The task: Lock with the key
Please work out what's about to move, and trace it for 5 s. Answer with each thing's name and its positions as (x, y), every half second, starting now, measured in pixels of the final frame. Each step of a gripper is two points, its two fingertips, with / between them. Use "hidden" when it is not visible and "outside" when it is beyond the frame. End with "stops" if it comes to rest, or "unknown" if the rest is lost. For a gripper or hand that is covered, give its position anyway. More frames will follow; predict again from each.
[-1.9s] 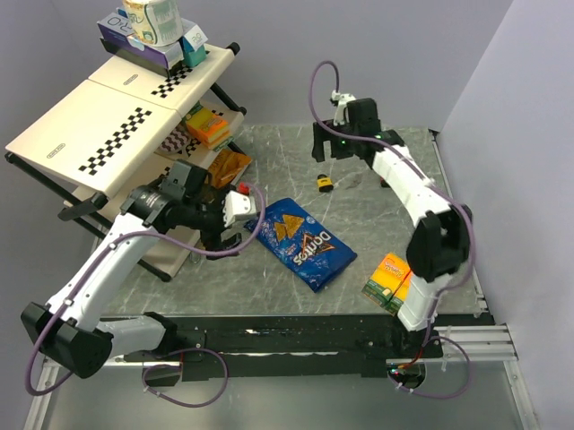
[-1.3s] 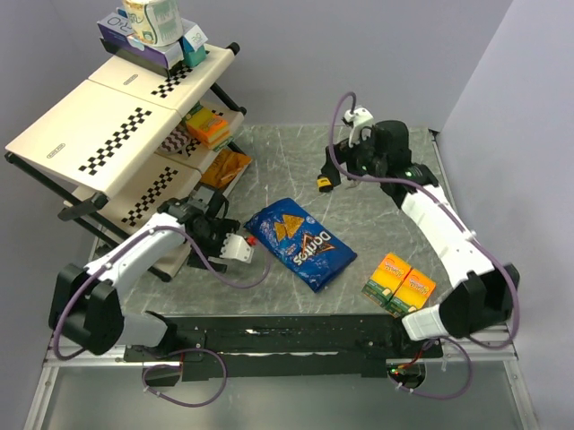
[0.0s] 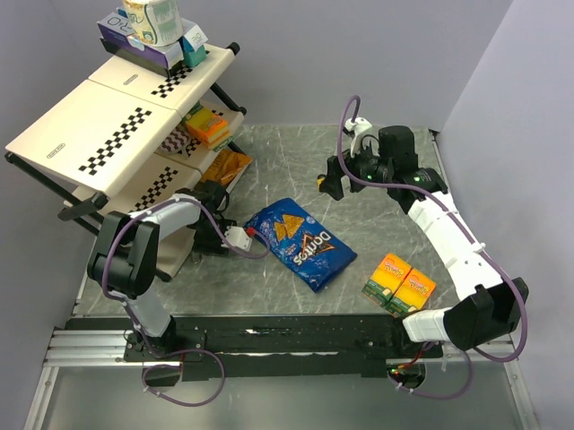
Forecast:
brass padlock: (198, 251) (198, 251) (215, 252) (251, 240) (267, 254) (269, 271) (271, 276) (272, 277) (278, 273) (287, 263) (288, 262)
robot's left gripper: (213, 238)/(207, 254) (209, 241)/(206, 254) (224, 249)/(223, 254) (260, 223)/(260, 230) (278, 234)/(277, 240) (281, 260)/(278, 265) (284, 264)/(280, 270) (284, 265)/(281, 271) (280, 242)/(273, 264) (256, 233)/(257, 254) (269, 256)/(268, 271)
robot's right gripper: (321, 186)/(344, 171) (320, 187)/(343, 172) (314, 191)/(335, 176) (320, 208)/(337, 185) (310, 259)/(307, 219) (297, 276)/(287, 252) (287, 279)/(277, 259) (279, 274)/(275, 266) (280, 269)/(280, 268) (300, 256)/(300, 254) (296, 263)/(296, 261)

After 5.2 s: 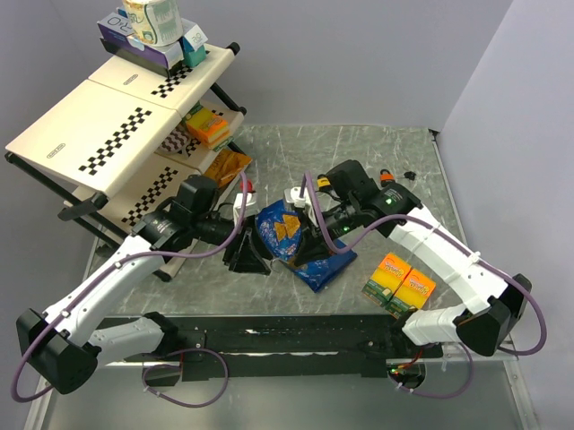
brass padlock: (286, 262) (286, 262) (286, 259) (282, 251) (280, 239) (283, 229) (283, 227) (283, 233) (283, 239) (284, 241) (286, 244)
small silver key: hidden hidden hidden (294, 253) (297, 244) (300, 233) hidden hidden hidden hidden hidden
robot's left gripper: (272, 257)/(270, 271) (274, 261)/(274, 265) (275, 261)/(275, 263) (270, 255)/(270, 255) (272, 237)/(272, 237) (276, 226)/(276, 226) (276, 225)/(276, 225) (272, 226)/(273, 238) (270, 239)/(270, 248) (276, 241)/(277, 246) (279, 245)/(279, 245)
robot's right gripper: (295, 261)/(295, 259) (294, 260)/(294, 258) (292, 259)/(291, 257) (295, 251)/(295, 227) (297, 241)/(296, 213) (288, 258)/(281, 230) (285, 249)/(282, 231) (283, 242)/(282, 238) (289, 251)/(288, 247) stops

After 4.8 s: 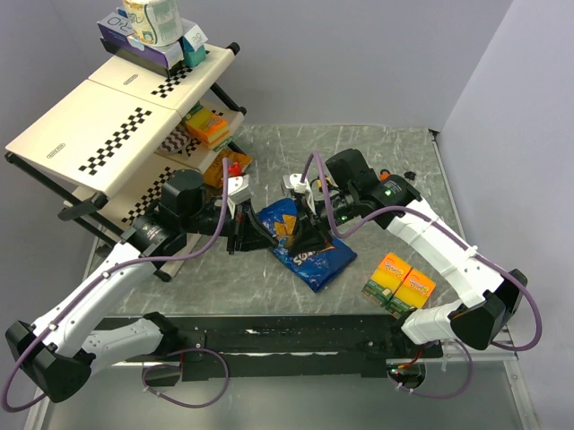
brass padlock: (284, 242) (288, 247) (290, 250) (289, 248) (282, 238) (279, 233) (279, 233) (278, 232) (267, 224) (264, 229) (263, 231)
small silver key: hidden hidden hidden hidden (295, 234) (295, 234) (295, 234) (298, 235) (310, 230) (310, 204) (305, 186)
robot's left gripper: (278, 244)/(278, 244) (283, 250)/(283, 250) (289, 255)/(289, 255) (288, 256)/(288, 256) (270, 236)/(270, 236) (271, 236)/(271, 236) (272, 236)/(272, 236) (271, 237)/(271, 237) (259, 226)/(259, 226) (257, 230)/(257, 230) (256, 235)/(256, 235)
robot's right gripper: (288, 253)/(288, 249) (290, 259)/(289, 255) (293, 263)/(293, 260) (293, 263)/(293, 260) (304, 236)/(304, 216) (300, 235)/(300, 224) (295, 235)/(294, 229) (295, 237)/(295, 237) (312, 229)/(312, 229) (314, 192)/(314, 192) (307, 184)/(307, 184)

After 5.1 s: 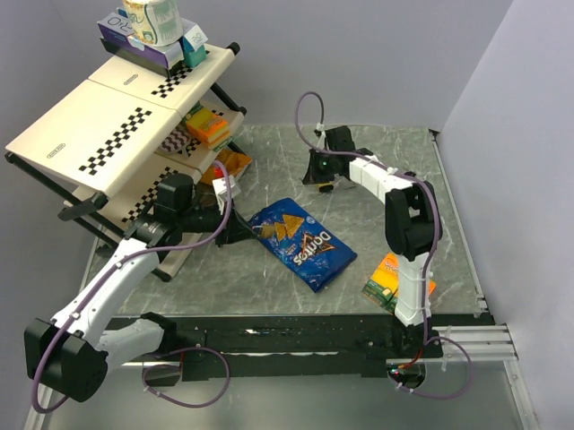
brass padlock: (264, 231) (264, 231) (263, 232) (264, 238) (265, 243) hidden hidden hidden hidden hidden hidden
robot's left gripper: (257, 234)/(257, 234) (257, 235)/(257, 235) (256, 236)/(256, 236) (257, 238)/(257, 238) (258, 246)/(258, 246) (257, 248)/(257, 248) (252, 246)/(256, 249) (236, 218)/(246, 235) (231, 213)/(244, 230) stops
robot's right gripper: (304, 183)/(304, 183) (302, 187)/(302, 187) (294, 187)/(308, 189) (300, 165)/(322, 154) (271, 253)/(279, 218) (263, 255)/(267, 229) (263, 246)/(265, 231) (282, 188)/(292, 180) (268, 187)/(279, 183) (273, 192)/(284, 190) (274, 192)/(285, 190)

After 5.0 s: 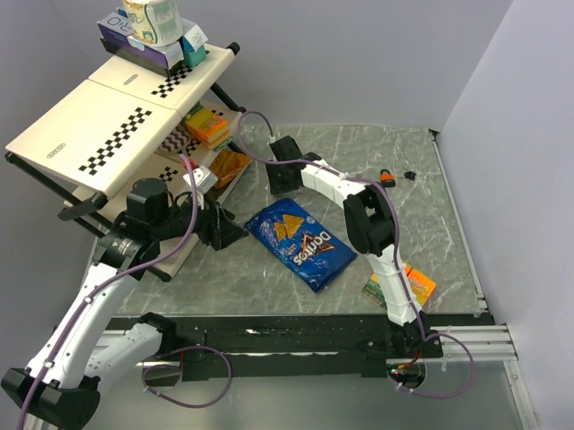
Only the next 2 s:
robot's left gripper: (234, 216)/(248, 231) (234, 215)/(250, 232) (234, 213)/(251, 230) (244, 193)/(260, 211) (265, 194)/(284, 211)
robot's right gripper: (274, 193)/(284, 191) (273, 192)/(287, 190) (272, 182)/(288, 179) (320, 142)/(348, 135) (334, 199)/(361, 188)

